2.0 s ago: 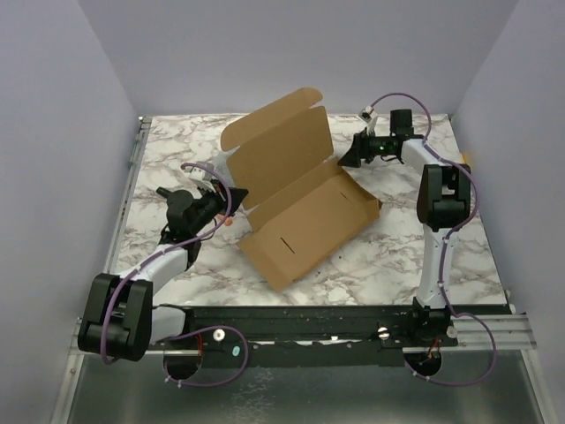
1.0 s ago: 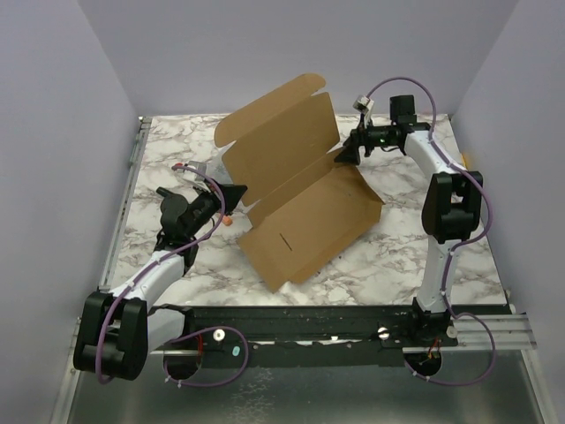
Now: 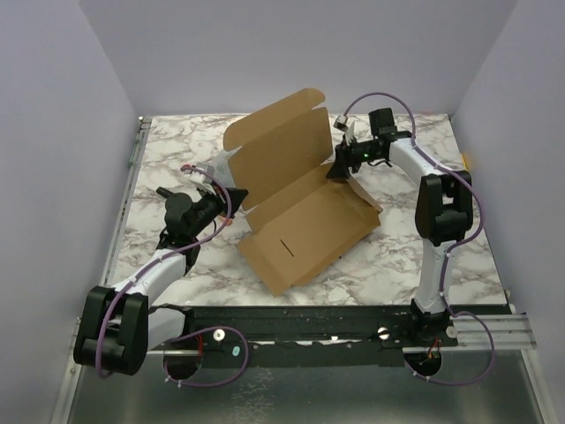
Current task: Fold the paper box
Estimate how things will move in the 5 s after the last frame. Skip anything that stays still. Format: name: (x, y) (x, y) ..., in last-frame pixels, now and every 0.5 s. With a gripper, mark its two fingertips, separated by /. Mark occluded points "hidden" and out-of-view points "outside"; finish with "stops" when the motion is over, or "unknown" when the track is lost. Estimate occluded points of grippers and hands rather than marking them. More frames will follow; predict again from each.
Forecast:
brown cardboard box: (298, 194) (304, 202) (305, 207) (307, 212) (309, 216) stops
robot's left gripper: (247, 189)/(247, 189) (251, 198)/(251, 198) (254, 199)/(254, 199) (257, 204)/(257, 204) (258, 205)/(258, 205) stops
robot's right gripper: (326, 177)/(331, 169) (323, 180)/(329, 173) (327, 191)/(332, 185) (336, 200)/(341, 193) (369, 194)/(378, 186) (367, 217)/(377, 209) (372, 217)/(383, 206) (373, 207)/(377, 203) (374, 195)/(375, 194) (370, 206)/(375, 201) (372, 206)/(372, 206)

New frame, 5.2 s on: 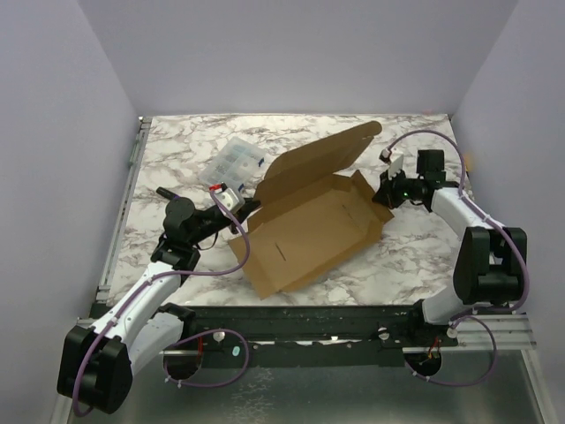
brown cardboard box: (312, 215) (313, 208) (313, 207) (313, 213) (312, 215) (312, 215) (311, 215) (310, 213) (310, 209) (310, 203) (310, 203)
robot's left gripper: (260, 200)/(260, 200) (263, 193)/(263, 193) (272, 194)/(272, 194) (272, 204)/(272, 204) (271, 203)/(271, 203) (271, 203)/(271, 203) (270, 201)/(271, 203) (270, 200)/(270, 200) (269, 196)/(269, 196) (268, 190)/(268, 190) (270, 190)/(270, 190)
robot's right gripper: (373, 198)/(373, 198) (373, 190)/(374, 190) (360, 190)/(360, 190) (359, 197)/(359, 196) (354, 202)/(354, 201) (353, 204)/(354, 203) (354, 206)/(355, 205) (355, 205)/(355, 205) (354, 202)/(354, 202) (348, 194)/(348, 193) (344, 202)/(344, 201)

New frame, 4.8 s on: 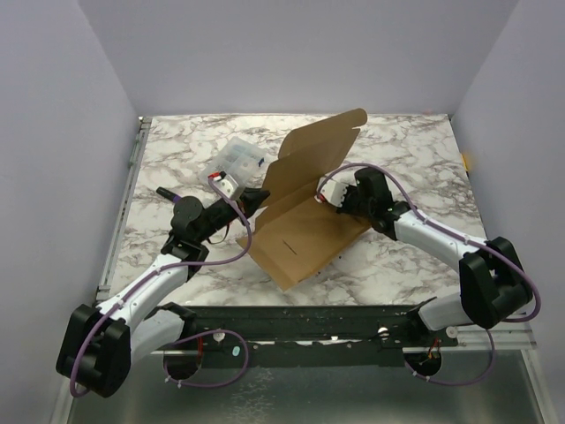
brown cardboard box: (310, 202) (309, 205) (308, 208) (309, 210) (310, 211) (310, 213) (313, 217) stops
robot's left gripper: (270, 191)/(270, 191) (271, 190)/(271, 190) (270, 194)/(270, 194) (271, 195)/(271, 195) (271, 195)/(271, 195) (271, 195)/(271, 195) (273, 197)/(273, 197) (275, 196)/(275, 196) (277, 194)/(277, 194) (280, 184)/(280, 184) (283, 183)/(283, 183)
robot's right gripper: (347, 196)/(348, 195) (341, 206)/(342, 204) (337, 215)/(340, 206) (337, 217)/(343, 206) (338, 215)/(347, 204) (339, 215)/(345, 208) (355, 205)/(360, 203) (372, 198)/(376, 199) (371, 212)/(376, 213) (375, 205)/(384, 204) (370, 213)/(375, 217)

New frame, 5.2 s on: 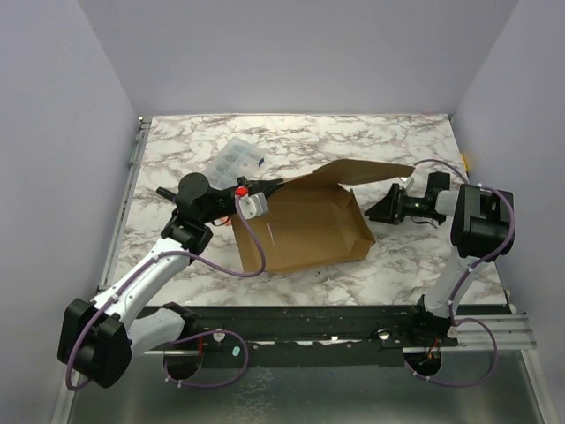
brown cardboard box: (313, 216) (311, 218) (313, 215) (316, 219) (319, 224) (325, 231) (332, 238) (335, 241) (336, 247) stops
robot's left gripper: (284, 182)/(284, 182) (292, 182)/(292, 182) (294, 193)/(294, 193) (281, 214)/(281, 214) (278, 223)/(278, 223) (276, 238)/(276, 238) (274, 255)/(274, 255) (274, 263)/(274, 263) (276, 271)/(276, 271) (276, 276)/(276, 276) (275, 276)/(275, 276)
robot's right gripper: (365, 212)/(370, 217) (360, 208)/(362, 214) (357, 203)/(356, 203) (357, 203)/(362, 197) (368, 206)/(372, 195) (368, 211)/(373, 199) (371, 217)/(375, 203) (374, 213)/(378, 196) (374, 212)/(379, 196) (373, 219)/(375, 198) (376, 210)/(380, 187)

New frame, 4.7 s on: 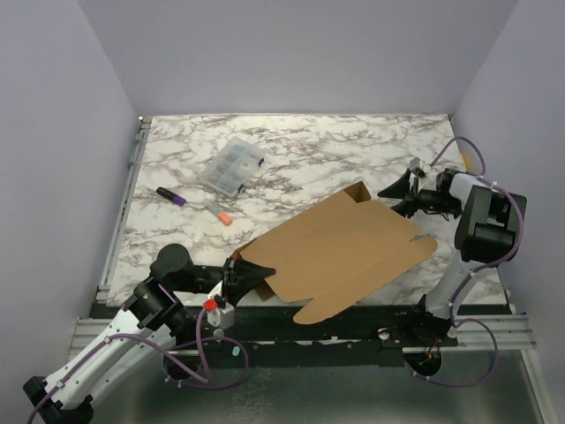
robot's right gripper: (375, 215)/(378, 195) (378, 199)/(381, 178) (366, 195)/(370, 178) (360, 190)/(363, 176) (356, 193)/(356, 178) (352, 201)/(352, 187) (353, 208)/(353, 194) (354, 209)/(355, 194) (355, 214)/(354, 198) (356, 218)/(353, 202) (356, 221)/(353, 205)

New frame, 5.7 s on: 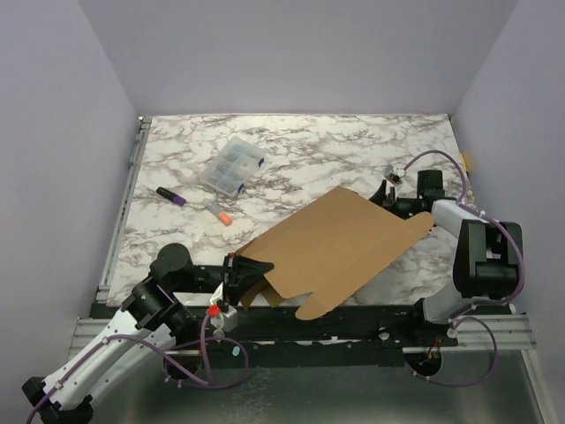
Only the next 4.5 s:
brown cardboard box: (335, 249) (335, 251) (335, 252) (335, 253) (335, 250) (335, 246) (335, 242) (335, 238) stops
robot's left gripper: (274, 270)/(274, 270) (274, 273)/(274, 273) (275, 273)/(275, 273) (275, 275)/(275, 275) (276, 275)/(276, 275) (279, 272)/(279, 272) (281, 269)/(281, 269) (283, 265)/(283, 265) stops
robot's right gripper: (354, 228)/(356, 211) (352, 226)/(359, 210) (350, 228)/(358, 216) (351, 227)/(359, 215) (350, 225)/(358, 214) (342, 225)/(349, 214) (343, 217)/(348, 210) (341, 212)/(347, 202) stops

